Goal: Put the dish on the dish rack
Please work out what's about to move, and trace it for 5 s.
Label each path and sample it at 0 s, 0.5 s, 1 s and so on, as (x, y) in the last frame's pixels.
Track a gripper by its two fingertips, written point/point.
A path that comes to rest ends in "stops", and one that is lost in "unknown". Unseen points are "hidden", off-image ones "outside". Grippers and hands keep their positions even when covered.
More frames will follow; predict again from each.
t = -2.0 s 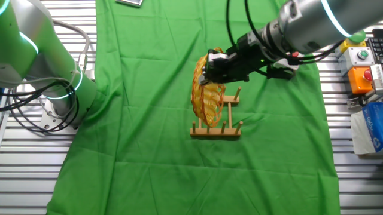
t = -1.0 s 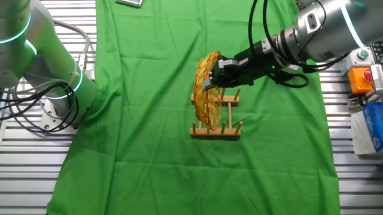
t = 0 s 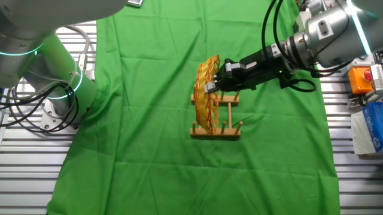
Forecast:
gripper: (208, 90)/(208, 91) (210, 96)/(211, 96) (214, 96)/(215, 96) (213, 96)/(213, 97) (212, 96)/(212, 96) (210, 96)/(211, 96) (210, 93)/(210, 94) (209, 91)/(209, 91) (213, 88)/(213, 88) stops

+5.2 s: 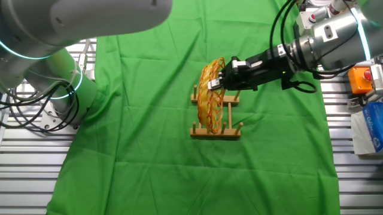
yellow woven basket dish: (211, 96) (209, 96) (174, 100) (173, 103) (173, 107) stops
gripper: (211, 88)/(212, 88) (208, 88)/(209, 89) (207, 86)/(212, 89) (207, 87)/(212, 89) (207, 87)/(211, 89) (207, 86)/(212, 89) (202, 86)/(207, 89) (200, 86)/(206, 89) (202, 88)/(208, 91) (207, 92)/(213, 96) (206, 100)/(213, 104)

